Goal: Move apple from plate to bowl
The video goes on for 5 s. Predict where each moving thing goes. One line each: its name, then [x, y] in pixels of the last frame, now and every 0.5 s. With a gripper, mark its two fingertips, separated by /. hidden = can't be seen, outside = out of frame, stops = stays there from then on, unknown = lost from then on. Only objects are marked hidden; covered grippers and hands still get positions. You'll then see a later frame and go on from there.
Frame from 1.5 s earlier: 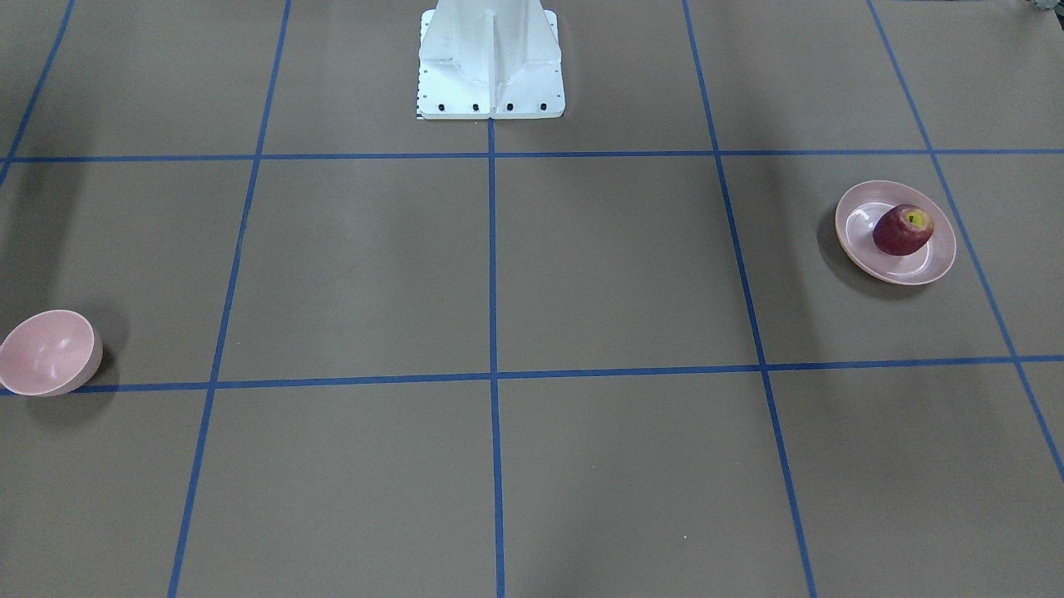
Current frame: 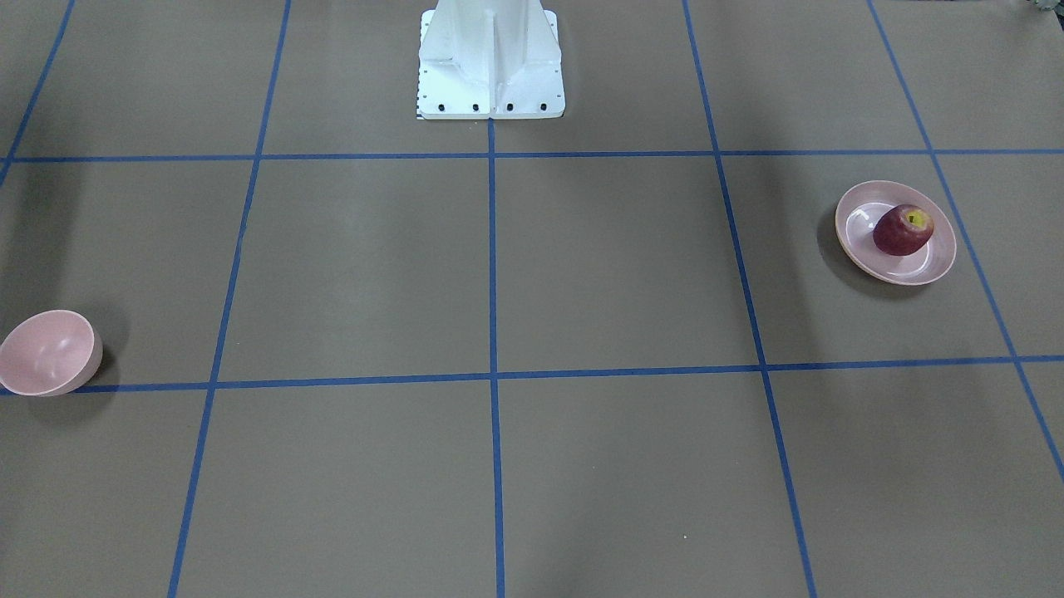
pink bowl: [48, 352] [48, 352] [48, 352] [48, 352] [48, 352] [50, 351] [53, 349] [56, 348] [128, 345] [230, 342] [272, 335]
robot's left gripper: outside outside outside outside outside outside outside outside outside/[1032, 265] [1005, 224]/[953, 228] [968, 217]/[918, 224]
robot's right gripper: outside outside outside [13, 329]/outside [50, 332]/outside [52, 334]/outside [31, 344]/[26, 345] [37, 356]/[35, 357] [96, 353]/[93, 354] [195, 342]/[193, 342] [247, 335]/[244, 335]

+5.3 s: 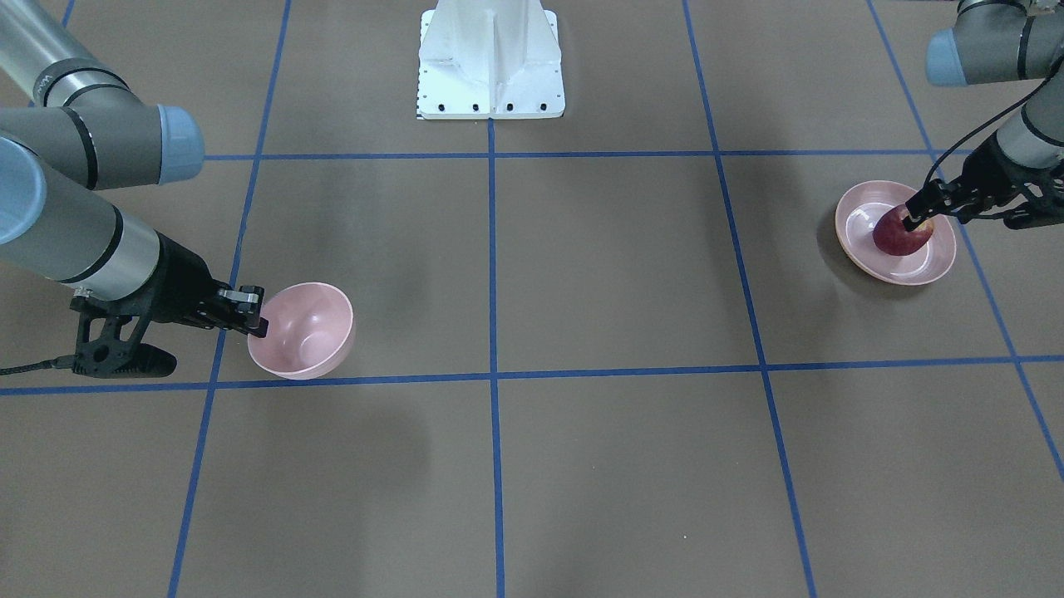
pink bowl: [301, 331] [329, 326] [351, 321] [367, 316] [399, 310] [453, 317] [488, 323] stops
red apple: [903, 229] [903, 229] [903, 229] [901, 225] [893, 205] [880, 193] [860, 188] [832, 192] [804, 196] [737, 217] [640, 250]
robot's left gripper: [959, 219]/[908, 226] [945, 221]/[894, 227] [935, 227]/[885, 232] [925, 229]/[880, 232] [914, 204]/[870, 209] [897, 181]/[850, 187] [891, 183]/[843, 189] [882, 186]/[833, 193] [843, 192]/[793, 201] [692, 203]/[642, 214] [571, 244]/[520, 257]
robot's right gripper: [267, 329]/[264, 329] [306, 321]/[303, 321] [320, 318]/[317, 318] [331, 315]/[329, 316] [362, 309]/[360, 309] [427, 315]/[425, 315] [456, 325]/[453, 325] [460, 326]/[457, 327] [472, 332]/[433, 337] [426, 354]/[360, 358] [301, 365]/[232, 370]

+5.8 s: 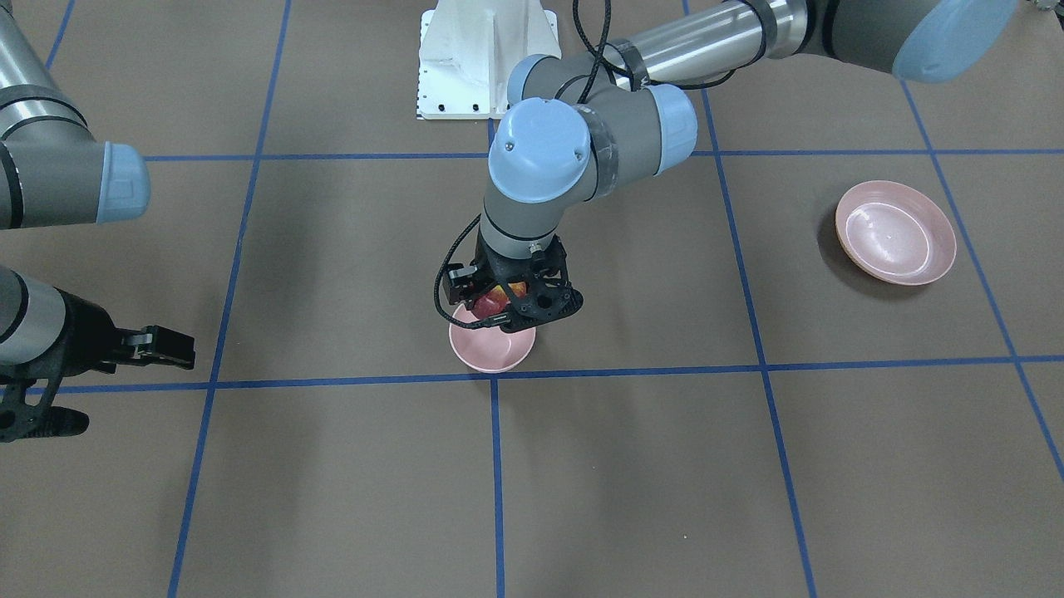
red apple: [494, 301] [492, 317] [490, 329] stops
robot's left gripper: [518, 301]/[468, 315] [518, 309]/[470, 322] [516, 320]/[468, 335] [551, 316]/[491, 330] [727, 273]/[659, 278] [950, 251]/[879, 261] outside/[1042, 267] outside outside outside outside
robot's right gripper: [164, 363]/[93, 365] [125, 360]/[48, 363] [110, 351]/[33, 353] [35, 341]/outside outside outside outside outside outside outside outside

